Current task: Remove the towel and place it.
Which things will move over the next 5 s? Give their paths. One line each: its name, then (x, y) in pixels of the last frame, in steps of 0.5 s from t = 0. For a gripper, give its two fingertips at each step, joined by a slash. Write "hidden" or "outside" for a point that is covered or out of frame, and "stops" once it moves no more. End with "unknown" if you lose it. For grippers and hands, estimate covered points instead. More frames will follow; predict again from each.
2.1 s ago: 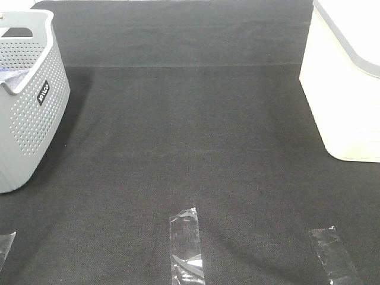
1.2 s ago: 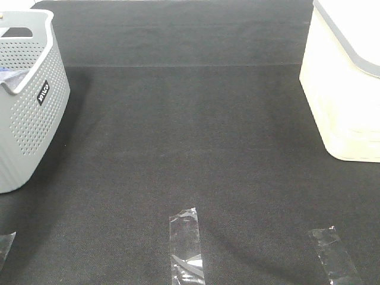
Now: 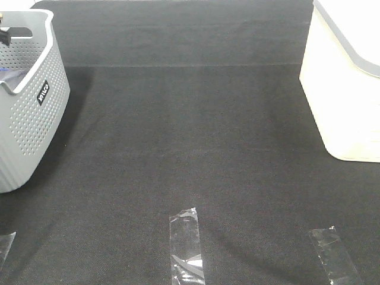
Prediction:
gray-purple towel: (13, 79) (13, 79) (13, 79) (13, 79) (13, 59) (23, 40) (65, 41) (127, 64) (163, 67) (166, 73) (169, 75)
right gripper: outside outside outside outside outside outside outside outside (300, 119)/(302, 104) (258, 113)/(261, 99) (225, 132)/(236, 116)

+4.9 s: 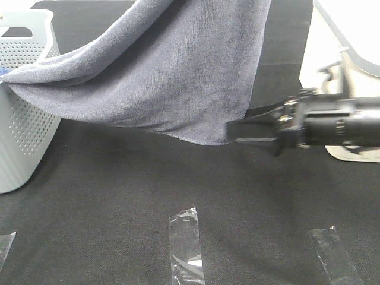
gray-purple towel: (169, 75) (168, 75) (175, 70) (183, 64) (189, 67) (191, 61) (191, 53) (201, 53) (210, 61) (213, 88) (217, 116)
right gripper: (227, 132)/(239, 115) (211, 130)/(215, 123) (229, 107)/(232, 102) (250, 83)/(251, 78) outside outside outside outside outside outside outside

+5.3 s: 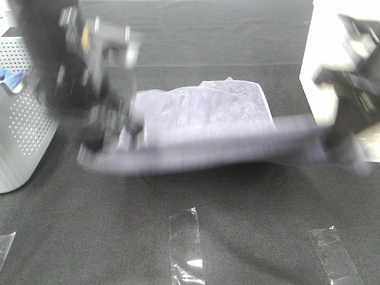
gray-purple towel: (218, 131) (213, 184) (222, 207) (226, 215) (223, 215) (218, 215) stops
left gripper: (91, 150)/(96, 151) (77, 245)/(83, 247) outside outside outside outside outside outside outside (83, 243)/(145, 249) (79, 175)/(139, 180)
right gripper: (327, 147)/(331, 149) (361, 230)/(367, 235) (376, 270)/(379, 274) outside outside outside outside outside outside (334, 153)/(379, 162) (313, 119)/(350, 126)

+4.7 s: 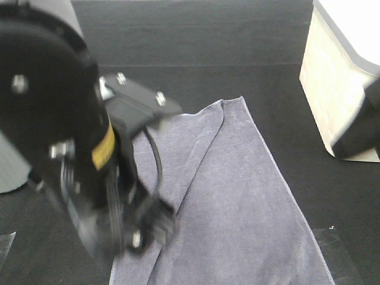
gray-purple towel: (218, 215) (218, 215) (218, 215) (218, 215) (218, 215) (218, 215) (218, 215) (218, 215) (219, 212) (219, 208) (219, 206)
left gripper: (83, 243)/(145, 249) (76, 115)/(133, 120) (89, 91)/(139, 93) (107, 93)/(150, 91) (110, 93)/(153, 91) (110, 93)/(153, 91) (110, 93)/(153, 91) (110, 93)/(153, 91) (111, 96)/(153, 94) (112, 99)/(153, 97) (109, 111)/(148, 110)
right gripper: (334, 153)/(379, 162) (294, 90)/(324, 95) (268, 81)/(293, 84) (246, 86)/(268, 86) (237, 103)/(256, 101) (237, 103)/(252, 102) (239, 107)/(247, 106) (242, 109)/(246, 109) (254, 103)/(257, 103) (269, 95)/(272, 95) (278, 90)/(281, 90)

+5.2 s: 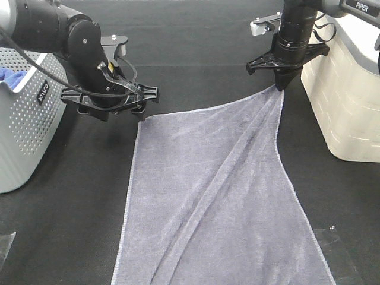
gray-purple towel: (219, 206) (219, 206) (219, 206) (219, 206) (218, 205) (212, 198) (201, 188) (199, 180) stops
left gripper: (105, 121)/(142, 121) (114, 132)/(146, 132) (126, 131)/(153, 129) (138, 135)/(150, 134) (140, 130)/(145, 130) (131, 108)/(135, 108) (119, 78)/(123, 78) (121, 67)/(124, 68) (125, 70)/(129, 71) (128, 76)/(132, 76) (132, 81)/(135, 81)
right gripper: (279, 90)/(282, 90) (278, 91)/(281, 91) (278, 91)/(281, 91) (278, 91)/(281, 91) (278, 91)/(281, 91) (273, 82)/(276, 82) (264, 66)/(267, 67) (259, 44)/(262, 45) (256, 43)/(259, 44) (253, 54)/(256, 55) (249, 65)/(252, 66)

